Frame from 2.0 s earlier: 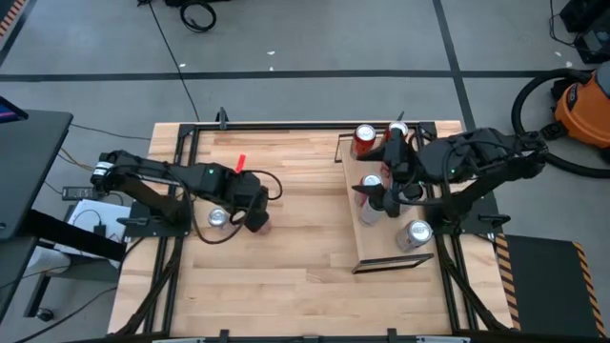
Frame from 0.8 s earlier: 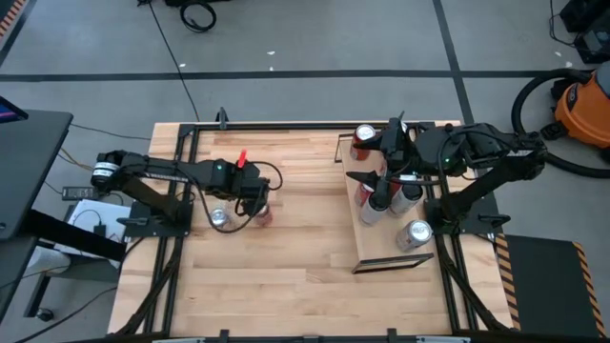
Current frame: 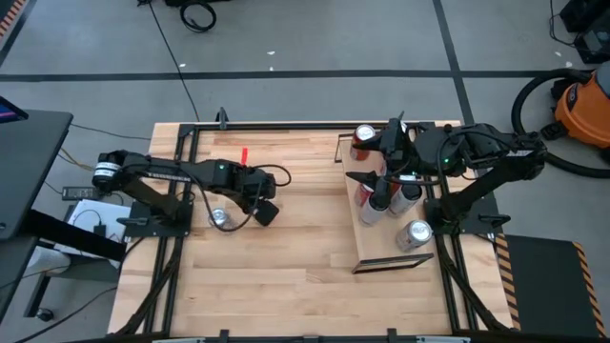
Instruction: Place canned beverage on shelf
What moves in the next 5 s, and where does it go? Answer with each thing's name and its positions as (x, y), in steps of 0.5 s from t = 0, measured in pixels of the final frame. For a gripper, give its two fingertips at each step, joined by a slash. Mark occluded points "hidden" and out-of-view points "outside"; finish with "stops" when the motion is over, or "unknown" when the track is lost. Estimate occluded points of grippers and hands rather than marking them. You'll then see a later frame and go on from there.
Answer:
red soda can: (263, 213) hidden hidden hidden (264, 213) (264, 213) (264, 213) (265, 216) (275, 209) (298, 192) (309, 192)
robot's left gripper: (254, 200)/(268, 212) (257, 196)/(268, 210) (259, 199)/(271, 213) (246, 190)/(257, 204) (250, 195)/(258, 205) (254, 198)/(270, 210) (256, 198)/(272, 212) (256, 206)/(271, 220) (269, 205)/(278, 219) (294, 178)/(294, 197) (307, 182)/(306, 200)
robot's right gripper: (346, 174)/(353, 147) (346, 173)/(353, 147) (346, 173)/(353, 147) (346, 171)/(353, 145) (346, 174)/(352, 147) (347, 180)/(351, 151) (347, 184)/(350, 155) (347, 184)/(350, 155) (349, 187)/(351, 158) (356, 179)/(360, 151) (362, 175)/(368, 148)

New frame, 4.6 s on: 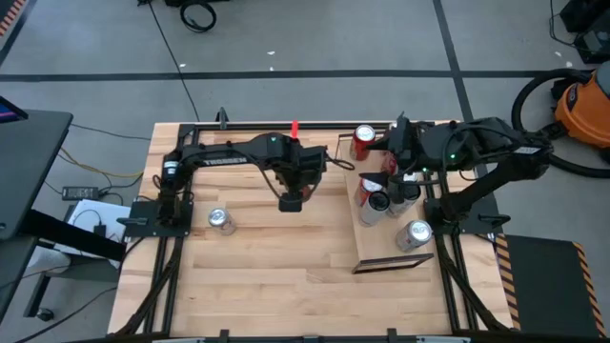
red soda can: (302, 189) (310, 192) (316, 195) (318, 198) (319, 199) (319, 199) (319, 199) (319, 199) (319, 199) (320, 199) (325, 198)
robot's left gripper: (298, 177)/(297, 195) (308, 183)/(307, 201) (314, 187)/(314, 204) (316, 190)/(317, 207) (317, 187)/(319, 208) (311, 187)/(313, 208) (296, 193)/(298, 214) (298, 195)/(305, 213) (304, 194)/(312, 210) (313, 195)/(320, 211) (317, 196)/(323, 209)

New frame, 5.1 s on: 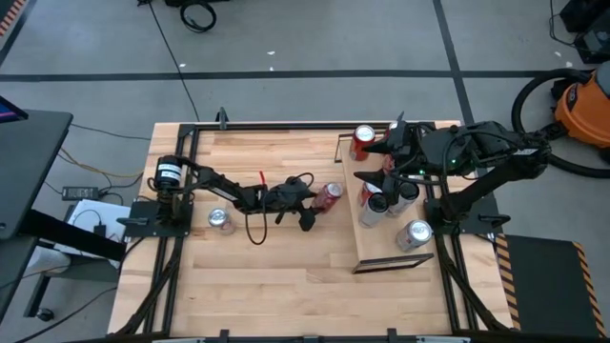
red soda can: (327, 197) (326, 198) (325, 199) (325, 199) (325, 199) (326, 198) (326, 196) (331, 180) (343, 159) (352, 159) (357, 164)
robot's left gripper: (318, 195)/(324, 208) (313, 203)/(317, 212) (309, 205)/(317, 218) (314, 195)/(323, 213) (319, 189)/(328, 207) (324, 185)/(332, 204) (324, 186)/(332, 201) (329, 173)/(335, 186) (343, 148)/(351, 165) (353, 148)/(361, 163) (356, 155)/(364, 171)

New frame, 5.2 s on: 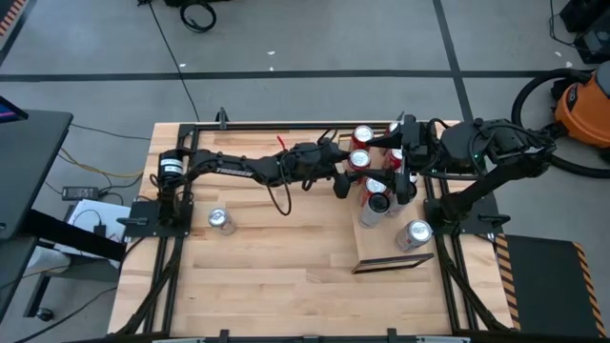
robot's left gripper: (356, 155)/(364, 171) (357, 156)/(366, 175) (357, 153)/(367, 173) (361, 144)/(372, 164) (345, 142)/(355, 164) (342, 167)/(348, 182) (347, 169)/(351, 177) (344, 168)/(348, 175) (278, 195)/(281, 202) (226, 207)/(227, 229) (215, 202)/(218, 224)

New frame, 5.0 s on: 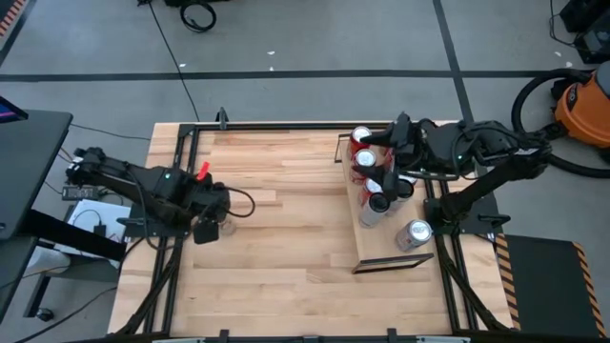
silver soda can: (221, 221) (223, 223) (227, 227) (237, 229) (259, 233) (300, 240) (331, 241) (349, 228) (346, 215) (319, 233) (317, 244)
robot's left gripper: (215, 202)/(218, 224) (207, 208)/(208, 230) (228, 215)/(230, 235) (233, 220)/(235, 238) (258, 226)/(261, 244) (298, 230)/(301, 249) (336, 227)/(340, 247) (349, 214)/(355, 235) (342, 202)/(351, 221) (313, 218)/(318, 238) (324, 237)/(328, 255)
robot's right gripper: (353, 167)/(360, 141) (351, 164)/(361, 140) (343, 165)/(354, 141) (342, 165)/(352, 142) (342, 168)/(352, 145) (353, 180)/(361, 155) (367, 187)/(373, 163) (378, 214)/(380, 187) (375, 229)/(372, 198) (363, 221)/(361, 190) (367, 215)/(367, 186)

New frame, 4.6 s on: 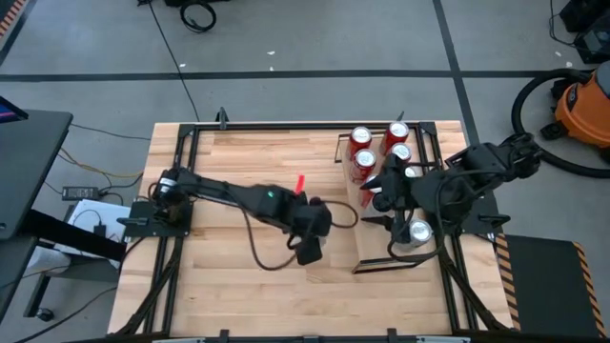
silver soda can: (314, 237) (318, 246) (322, 255) (324, 259) (326, 259) (326, 259) (326, 259) (327, 259) (338, 260) (351, 252) (362, 236)
robot's left gripper: (312, 222)/(317, 242) (325, 240)/(330, 258) (324, 246)/(328, 265) (328, 243)/(332, 269) (313, 248)/(312, 276) (314, 254)/(315, 280) (319, 251)/(322, 274) (326, 253)/(328, 275) (331, 253)/(333, 272) (337, 249)/(341, 268) (348, 230)/(354, 251)
robot's right gripper: (362, 219)/(361, 189) (367, 215)/(367, 185) (369, 214)/(369, 185) (369, 216)/(369, 186) (370, 215)/(370, 187) (367, 212)/(370, 184) (365, 209)/(369, 182) (363, 205)/(368, 178) (364, 204)/(369, 178) (372, 199)/(375, 171) (377, 196)/(379, 168)

